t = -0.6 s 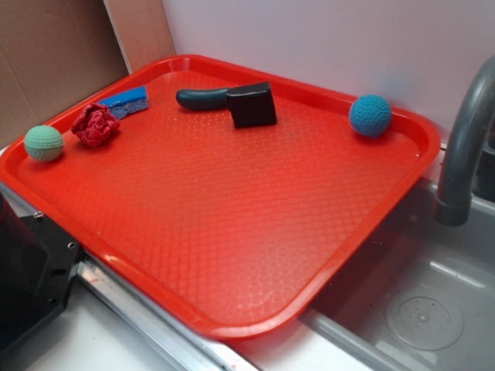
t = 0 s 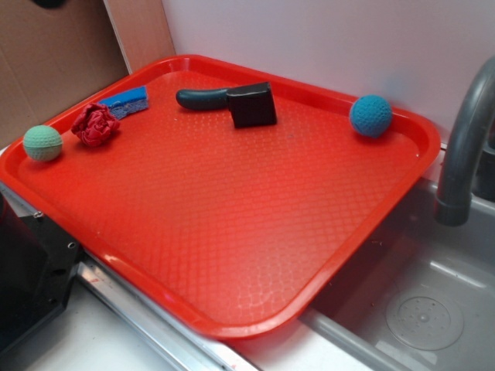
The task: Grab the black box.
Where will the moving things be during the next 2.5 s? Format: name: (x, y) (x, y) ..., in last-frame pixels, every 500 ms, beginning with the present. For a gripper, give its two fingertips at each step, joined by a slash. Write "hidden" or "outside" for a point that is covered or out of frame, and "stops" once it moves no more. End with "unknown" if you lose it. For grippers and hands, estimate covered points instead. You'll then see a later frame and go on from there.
black box: (251, 105) (251, 105) (251, 105) (238, 92) (215, 70) (196, 53)
dark green toy cucumber: (206, 99) (206, 99) (206, 99) (208, 97) (212, 94) (216, 92)
black robot gripper: outside outside (234, 100)/(219, 80) (224, 91)/(210, 72) (208, 77)/(196, 61) (195, 66)/(185, 51)

